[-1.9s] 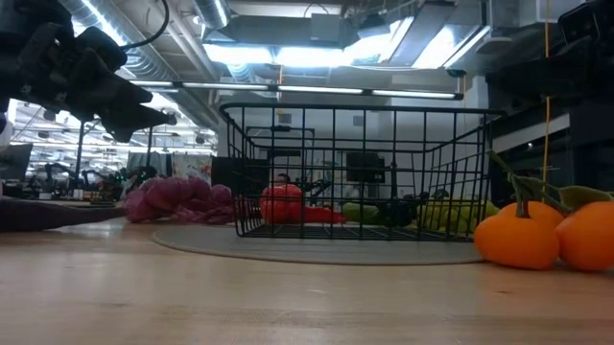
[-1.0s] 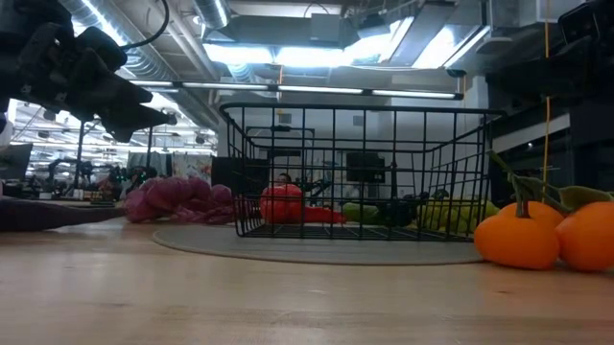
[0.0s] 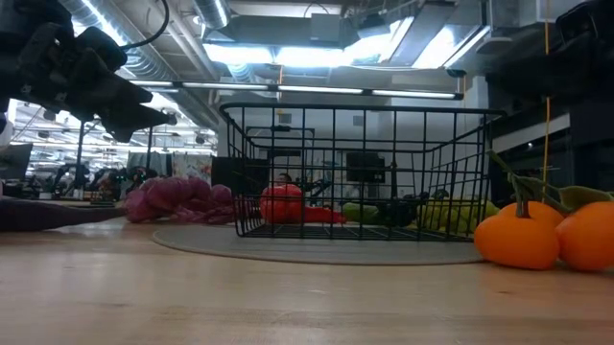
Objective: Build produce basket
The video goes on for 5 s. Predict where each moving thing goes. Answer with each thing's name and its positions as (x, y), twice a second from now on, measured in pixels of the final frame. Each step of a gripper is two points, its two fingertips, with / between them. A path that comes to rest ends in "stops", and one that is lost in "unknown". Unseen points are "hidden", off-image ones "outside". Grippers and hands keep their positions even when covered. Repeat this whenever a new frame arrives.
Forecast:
robot's left gripper: (169, 117)/(153, 96) (169, 117)/(153, 96) (169, 117)/(153, 97) (169, 117)/(153, 96) (171, 112)/(159, 88) (166, 67)/(143, 32) outside (225, 22)/outside (304, 14)/outside outside (501, 21)/outside
robot's right gripper: (492, 90)/(480, 97) (496, 89)/(483, 101) (477, 95)/(471, 108) (473, 101)/(469, 114) stops

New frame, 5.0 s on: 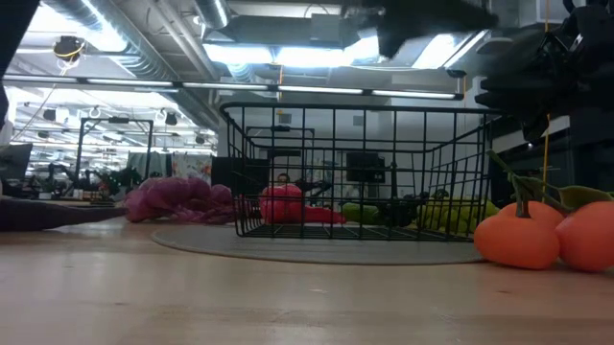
robot's left gripper: (501, 21)/outside (464, 107)/(489, 66) (481, 74)/(494, 68) (511, 67)/(526, 59) (534, 124)/(568, 118) (517, 135)/(553, 130) (506, 118)/(542, 117) (488, 145)/(522, 143) (490, 151)/(527, 152) (507, 124)/(548, 125) (510, 154)/(550, 154)

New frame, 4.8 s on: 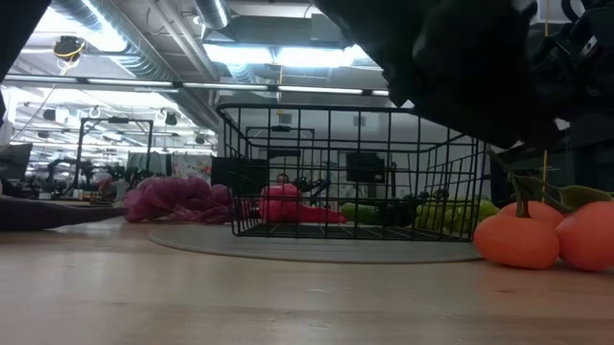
bunch of oranges with leaves: (549, 228) (549, 228) (549, 228) (549, 228) (543, 228) (538, 227) (533, 227) (533, 227) (544, 211) (547, 161) (453, 75)
robot's left gripper: (513, 151)/(555, 152) (507, 153)/(543, 158) (526, 57)/(566, 67) (538, 63)/outside (526, 104)/outside (470, 161)/(539, 119) (451, 187)/(516, 153) (470, 184)/(521, 158) (488, 175)/(499, 170) (598, 59)/(599, 58) outside
robot's right gripper: (479, 113)/(473, 125) (479, 113)/(473, 125) (482, 112)/(475, 125) (488, 111)/(478, 124) (497, 109)/(485, 123) stops

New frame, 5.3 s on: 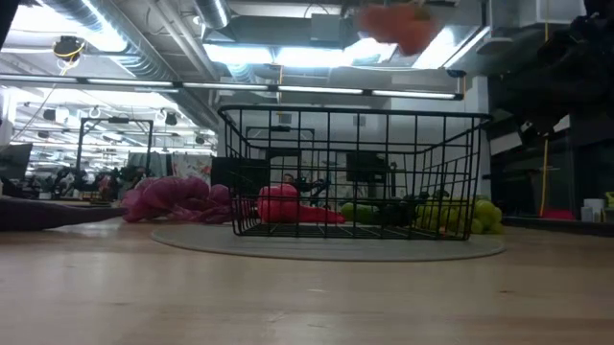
bunch of oranges with leaves: (397, 23) (399, 67) (386, 211) stops
robot's left gripper: outside (406, 6)/(411, 6) outside outside outside outside (173, 99)/(181, 101) (89, 117)/(92, 118) (75, 147)/(81, 150) (62, 140)/(79, 159) (68, 124)/(66, 139)
robot's right gripper: (501, 108)/(488, 122) (504, 108)/(490, 122) (507, 107)/(492, 122) (514, 107)/(497, 122) stops

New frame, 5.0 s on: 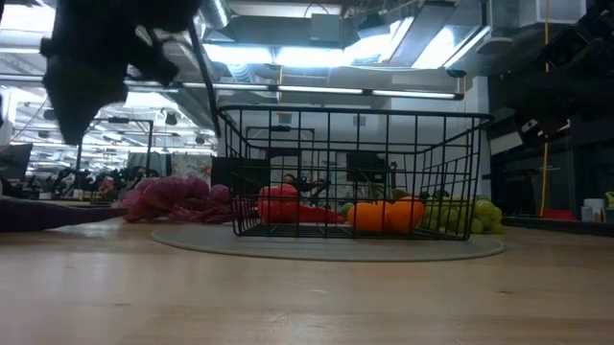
dark purple carrot: (43, 215) (43, 215) (43, 215) (40, 208) (39, 162) (169, 65) (263, 39) (325, 45) (353, 61) (356, 75) (353, 175)
robot's left gripper: (64, 127)/(60, 143) (64, 133)/(74, 134) (52, 196)/(49, 203) (31, 226)/(27, 238) (27, 196)/(28, 199) (209, 57)/(214, 56) (320, 37)/(325, 35) (348, 62)/(353, 59) (372, 57)/(377, 55) (378, 46)/(384, 44) (355, 62)/(377, 56)

